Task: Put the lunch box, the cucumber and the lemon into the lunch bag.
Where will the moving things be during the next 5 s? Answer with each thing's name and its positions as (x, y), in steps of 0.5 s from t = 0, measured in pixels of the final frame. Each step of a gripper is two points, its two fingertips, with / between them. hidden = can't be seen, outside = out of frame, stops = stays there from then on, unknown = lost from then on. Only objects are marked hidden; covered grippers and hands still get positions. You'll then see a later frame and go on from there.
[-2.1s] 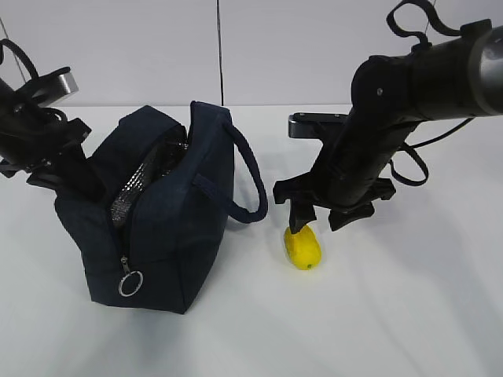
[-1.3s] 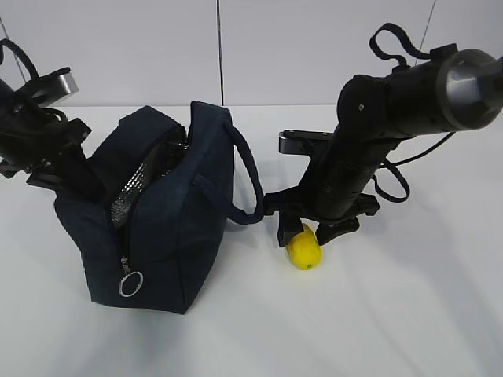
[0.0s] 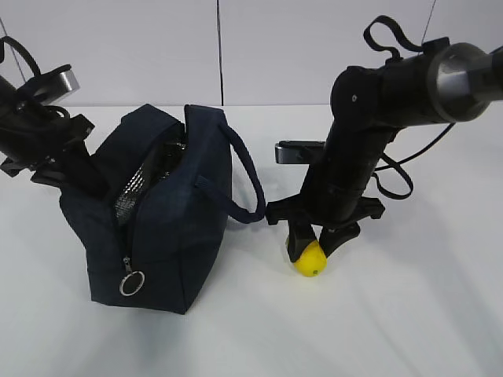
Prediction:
yellow lemon: (307, 254) (290, 195) (247, 133) (219, 131) (203, 169) (189, 197) (182, 196) (180, 196) (180, 196) (181, 196) (185, 195)
navy lunch bag: (155, 210) (163, 206) (181, 204) (190, 202) (190, 202) (188, 203) (180, 205) (178, 205) (178, 205) (179, 204) (185, 202)
robot's left gripper: (107, 197)/(107, 197) (124, 186)/(124, 186) (153, 181)/(154, 181) (181, 152)/(182, 151) (182, 152)/(183, 152) (180, 156)/(180, 156) (162, 169)/(162, 169) (162, 169)/(162, 169) (161, 169)/(162, 169) (161, 169)/(162, 169) (170, 162)/(170, 162)
robot's right gripper: (291, 261)/(314, 258) (275, 203)/(298, 200) (228, 101)/(253, 105) (200, 129)/(225, 137) (188, 157)/(218, 164) (187, 157)/(223, 165) (185, 112)/(224, 122) (212, 117)/(250, 122) (216, 146)/(252, 148) (214, 149)/(246, 151) (229, 150)/(238, 150)

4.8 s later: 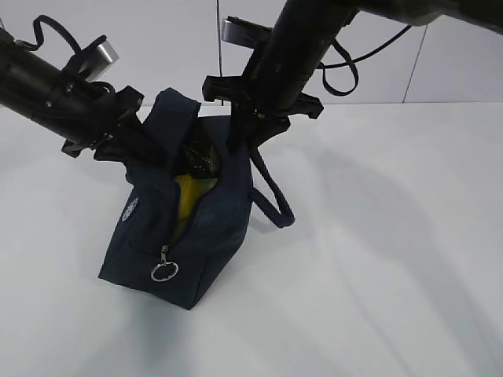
yellow lemon: (182, 196) (192, 193) (247, 169) hidden hidden hidden hidden hidden hidden hidden hidden
navy lunch bag: (182, 203) (192, 199) (248, 167) (282, 165) (289, 170) stops
robot's left gripper: (168, 162)/(169, 162) (183, 158)/(184, 158) (234, 125)/(234, 125) (267, 132)/(267, 131) (268, 134)/(269, 132) (268, 136)/(273, 112) (223, 131)/(229, 108) (174, 102)/(187, 87) (104, 100)/(120, 95) (85, 77)/(102, 72) (82, 73)/(99, 69)
robot's right gripper: (224, 149)/(237, 150) (248, 149)/(249, 149) (282, 122)/(283, 122) (307, 113)/(308, 113) (306, 114)/(317, 110) (292, 100)/(324, 91) (320, 40)/(357, 28) (363, 2)/outside (428, 34)/(474, 18) (447, 90)/(491, 73) (442, 133)/(483, 117)

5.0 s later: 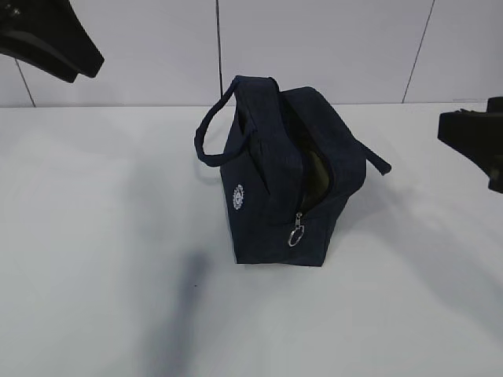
robot's right gripper: (440, 130)/(480, 114) (413, 172)/(449, 151) (355, 220)/(383, 202) (312, 292)/(334, 270) (288, 259)/(310, 240) (277, 251)/(298, 234) (273, 241)/(295, 225) (273, 246)/(295, 230) (271, 236)/(292, 221) (283, 230)/(295, 222) (291, 230)/(301, 225)

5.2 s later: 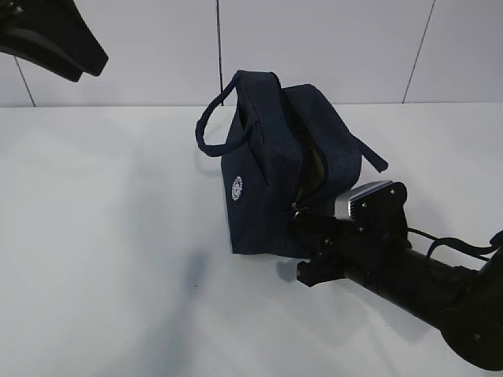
robot's right gripper: (290, 230)/(301, 224) (300, 224)/(318, 217) (284, 228)/(305, 217) (271, 228)/(292, 215) (269, 238)/(289, 224) (268, 229)/(288, 215) (271, 226)/(285, 216) (288, 229)/(300, 222) (282, 236)/(294, 229) (270, 230)/(292, 216) (267, 225)/(288, 211)

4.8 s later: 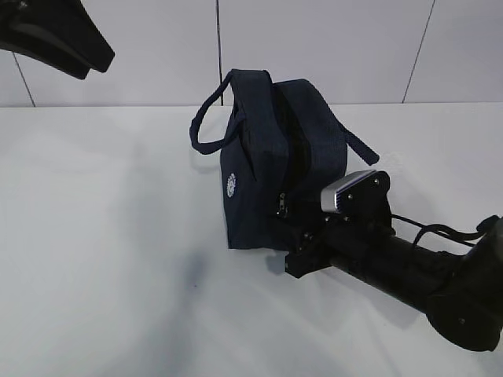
navy lunch bag: (279, 163) (278, 161) (276, 158) (275, 156) (275, 154) (275, 153) (276, 151) (276, 150) (274, 144) (274, 141) (272, 140)
robot's right gripper: (268, 225)/(290, 211) (263, 229)/(284, 214) (256, 215)/(276, 200) (253, 223)/(274, 209) (257, 221)/(274, 211) (256, 218)/(273, 208) (252, 220)/(275, 206) (250, 212)/(273, 198) (249, 200)/(272, 188) (252, 194)/(272, 185) (253, 192)/(264, 187)

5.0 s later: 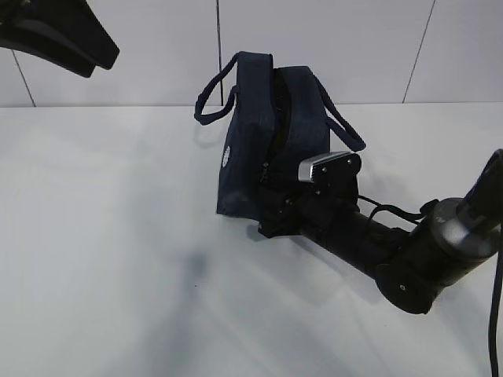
yellow lemon: hidden (273, 137) (273, 137) (273, 137) (272, 135) (269, 132) (268, 131) stops
navy lunch bag: (272, 140) (273, 140) (273, 140) (273, 140) (272, 137) (271, 134) (269, 133) stops
robot's left gripper: (98, 68)/(115, 61) (98, 68)/(115, 61) (96, 69)/(113, 62) (96, 69)/(113, 62) (96, 69)/(113, 62) (105, 68)/(122, 61) (122, 74)/(139, 68) (123, 73)/(140, 67) (124, 73)/(141, 67) (124, 73)/(140, 67) (118, 76)/(134, 71)
robot's right gripper: (253, 192)/(264, 187) (257, 190)/(260, 189) (256, 206)/(256, 206) (257, 200)/(279, 194) (251, 194)/(274, 185) (249, 197)/(270, 189) (240, 189)/(261, 180) (226, 192)/(245, 181) (225, 180)/(241, 171) (234, 179)/(237, 178) (240, 191)/(240, 191)

